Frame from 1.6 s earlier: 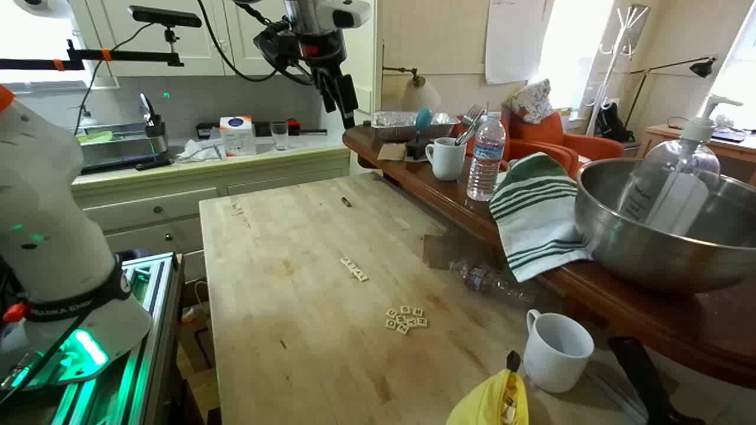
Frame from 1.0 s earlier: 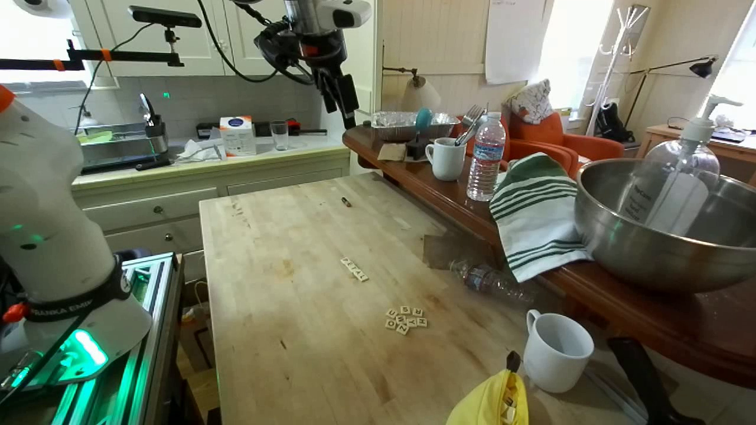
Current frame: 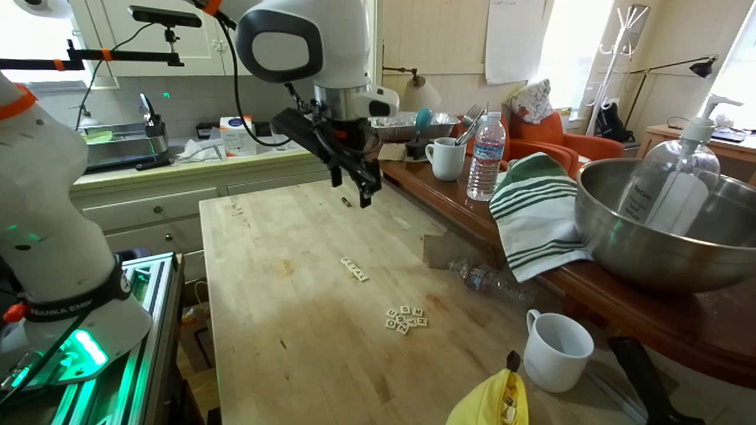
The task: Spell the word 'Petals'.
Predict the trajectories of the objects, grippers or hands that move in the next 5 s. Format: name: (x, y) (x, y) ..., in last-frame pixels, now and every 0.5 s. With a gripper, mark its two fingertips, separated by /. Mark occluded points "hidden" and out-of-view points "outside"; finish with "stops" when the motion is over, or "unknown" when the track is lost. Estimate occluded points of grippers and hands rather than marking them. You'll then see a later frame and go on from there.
gripper: (365, 206)/(338, 188) (383, 232)/(356, 213) (385, 234)/(357, 215) (400, 255)/(369, 236) (404, 270)/(380, 255) (408, 277)/(401, 273) (405, 285)/(405, 285) (405, 295)/(405, 295) (413, 301)/(413, 301) (409, 308)/(409, 308) (411, 307)/(410, 307)

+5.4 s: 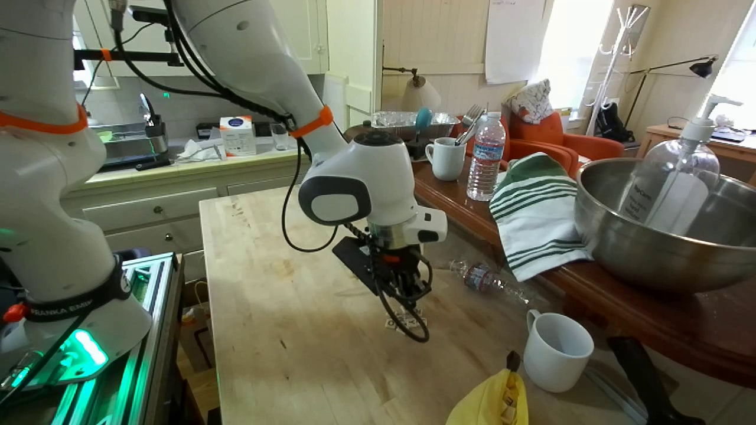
cream letter tile S: hidden (403, 308) (395, 302) (390, 299) (387, 297) stops
gripper: (411, 308)/(410, 307) (407, 305)/(407, 305) (396, 301)/(396, 301) (394, 300)/(394, 300) (390, 296)/(390, 296) (395, 283)/(395, 282) (394, 278)/(394, 278) (391, 289)/(391, 289) (389, 296)/(389, 296) stops

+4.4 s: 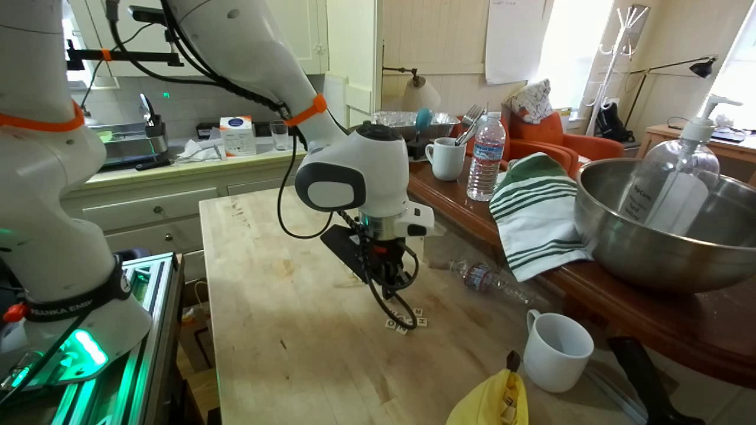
cream letter tile S: (386, 296) (383, 294) (380, 292) (377, 290) (374, 288) (370, 285) stops
gripper: (388, 297)/(388, 297) (386, 296)/(385, 296) (378, 292)/(378, 292) (376, 289)/(375, 288) (374, 286)/(374, 285) (370, 285)/(370, 285) stops

